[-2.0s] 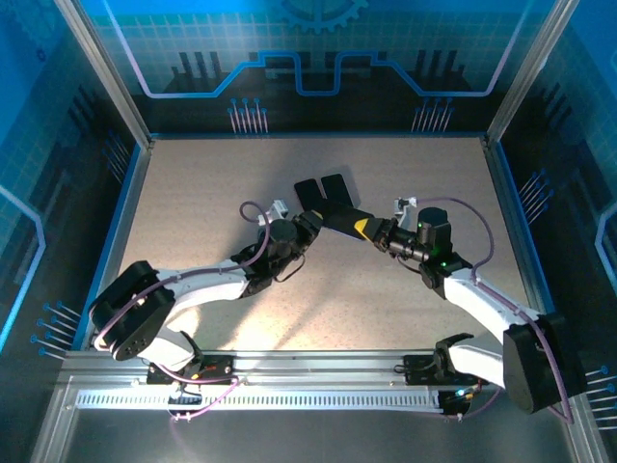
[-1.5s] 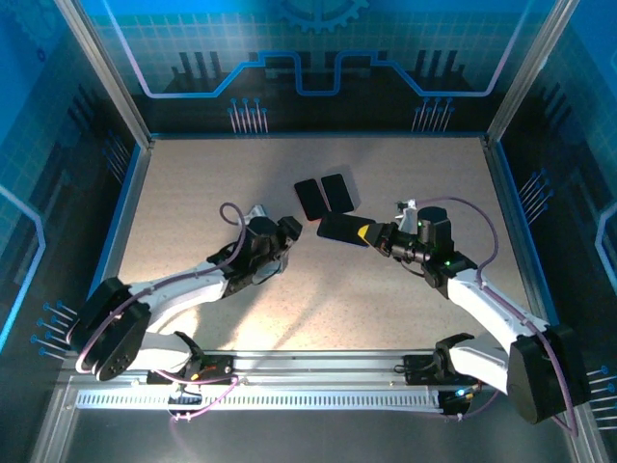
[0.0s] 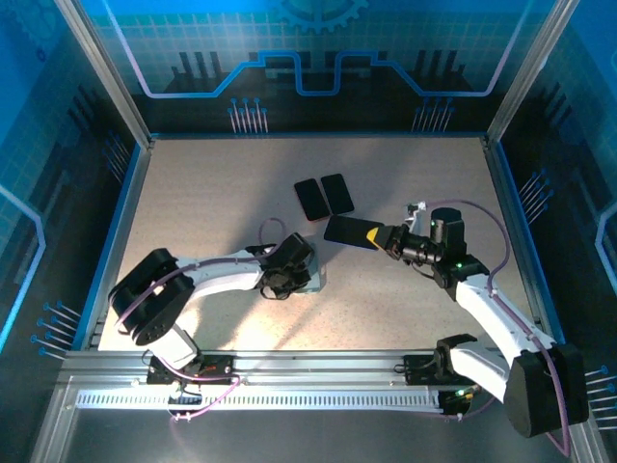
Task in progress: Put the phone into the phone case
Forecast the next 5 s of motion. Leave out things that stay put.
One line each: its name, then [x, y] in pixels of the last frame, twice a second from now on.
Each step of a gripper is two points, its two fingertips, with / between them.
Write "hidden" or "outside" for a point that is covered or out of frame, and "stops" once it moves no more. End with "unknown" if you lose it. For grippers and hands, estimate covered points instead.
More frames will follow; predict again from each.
black phone with blue edges: [354, 232] [358, 241] [362, 250] [364, 259] [356, 266] [349, 273] [345, 275] [346, 268] [347, 268] [346, 278] [344, 282]
light blue phone case: [306, 268] [307, 268] [309, 268] [311, 268] [315, 266] [319, 264] [323, 265] [328, 270] [334, 277] stops
robot's left gripper: [299, 283]/[300, 283] [282, 285]/[282, 285] [285, 287]/[285, 287] [314, 286]/[314, 286] [332, 273]/[333, 272] [292, 242]/[292, 242] [294, 238]/[294, 238] [299, 242]/[300, 242] [308, 268]/[308, 268] [307, 274]/[307, 274] [300, 264]/[300, 264]
robot's right gripper: [370, 235]/[371, 236] [370, 258]/[371, 259] [373, 258]/[374, 259] [383, 260]/[384, 261] [388, 263]/[389, 264] [370, 279]/[371, 280] [350, 273]/[351, 274] [354, 258]/[356, 259] [359, 270]/[360, 271] [358, 285]/[359, 286] [357, 285]/[358, 286]

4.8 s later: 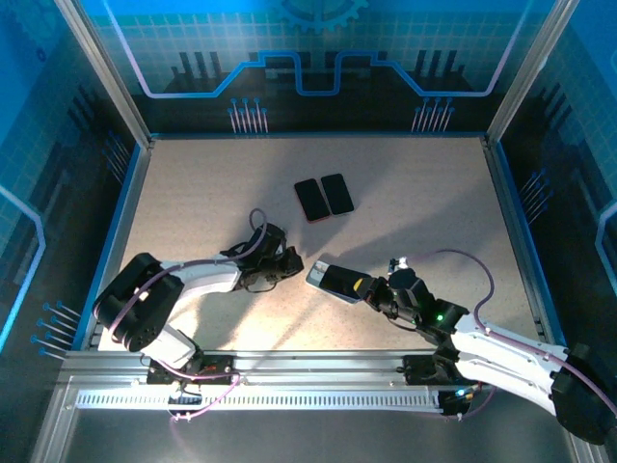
black phone with blue edges: [345, 283] [341, 281] [336, 280] [334, 280] [330, 278] [329, 280] [330, 283] [331, 286] [335, 288] stops
robot's left gripper: [301, 266]/[301, 266] [300, 267]/[300, 267] [302, 267]/[303, 267] [307, 267]/[307, 267] [306, 266]/[306, 266] [306, 266]/[306, 266] [306, 268]/[307, 268] [304, 276]/[304, 276] [307, 281]/[307, 281] [307, 290]/[307, 290] [304, 293]/[304, 293]
robot's right gripper: [358, 285]/[359, 286] [352, 283]/[354, 284] [348, 282]/[349, 283] [346, 282]/[348, 284] [342, 281]/[344, 283] [341, 284]/[351, 293] [335, 280]/[356, 294] [332, 275]/[358, 289] [333, 278]/[362, 290] [340, 273]/[369, 283] [355, 277]/[370, 280]

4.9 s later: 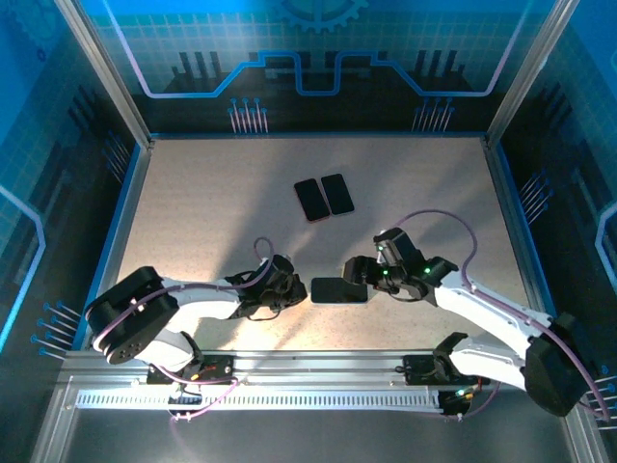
black phone with blue edges: [339, 289] [341, 289] [341, 289] [341, 289] [339, 288] [337, 287] [337, 287] [336, 287] [332, 286] [324, 284] [326, 285]
light blue phone case: [339, 290] [341, 290] [341, 290] [341, 290] [339, 289] [337, 288] [337, 288] [336, 288] [332, 287] [324, 285] [326, 286]
robot's left gripper: [304, 293]/[304, 293] [309, 291]/[309, 291] [312, 291]/[312, 291] [311, 291]/[311, 291] [309, 290]/[309, 290] [307, 290]/[308, 290] [305, 293]/[305, 293] [305, 293]/[305, 293] [302, 293]/[302, 293] [291, 291]/[291, 291] [299, 278]/[299, 278]
robot's right gripper: [347, 273]/[371, 279] [373, 296]/[374, 296] [374, 296]/[374, 296] [371, 295]/[372, 295] [368, 294]/[368, 294] [368, 293]/[369, 293] [368, 291]/[368, 291] [362, 293]/[363, 293] [358, 296]/[359, 296] [351, 292]/[351, 292] [356, 278]/[357, 278]

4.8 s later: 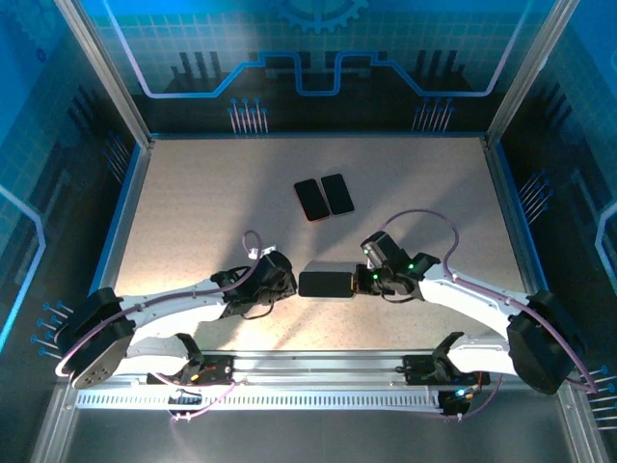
black phone with blue edges: [326, 285] [326, 285] [326, 284] [322, 282] [318, 280] [314, 274] [299, 255] [289, 235] stops
light blue phone case: [326, 286] [326, 286] [326, 285] [322, 283] [318, 281] [314, 275] [299, 256] [289, 236] stops
robot's left gripper: [291, 282]/[292, 282] [305, 280]/[305, 280] [307, 281]/[307, 281] [306, 280]/[307, 280] [306, 277]/[306, 277] [302, 269]/[302, 269] [287, 245]/[288, 245] [279, 211]/[279, 211] [275, 191]/[275, 191] [265, 235]/[265, 234] [271, 238]/[271, 238]
robot's right gripper: [356, 284]/[357, 284] [355, 278]/[355, 279] [350, 276]/[351, 276] [346, 277]/[347, 277] [341, 270]/[341, 270] [347, 263]/[348, 263] [344, 280]/[345, 280] [322, 268]/[323, 268] [320, 262]/[320, 262] [314, 258]/[314, 258] [308, 256]/[309, 256]

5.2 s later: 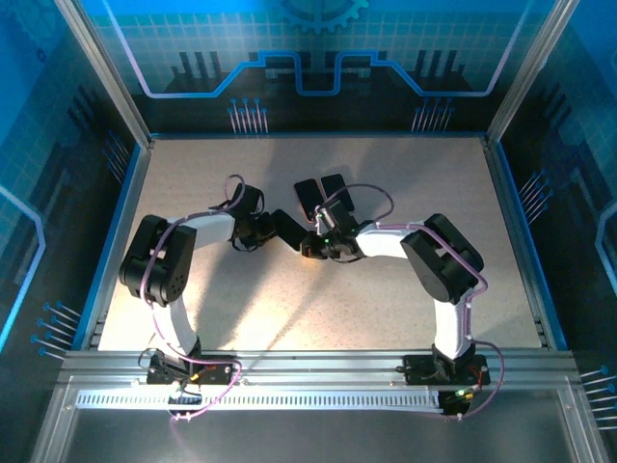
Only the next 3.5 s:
black phone with blue edges: [290, 230] [291, 223] [291, 216] stops
light blue phone case: [290, 231] [291, 224] [291, 217] stops
robot's left gripper: [272, 237]/[272, 236] [275, 227]/[275, 227] [275, 216]/[275, 215] [245, 224]/[262, 211] [202, 241]/[234, 233] [193, 231]/[227, 225] [193, 220]/[225, 216] [203, 216]/[234, 216]
robot's right gripper: [303, 252]/[304, 252] [295, 244]/[295, 244] [291, 237]/[292, 237] [310, 223]/[334, 221] [405, 234]/[441, 234] [409, 229]/[443, 229] [399, 217]/[432, 213] [397, 217]/[429, 213]

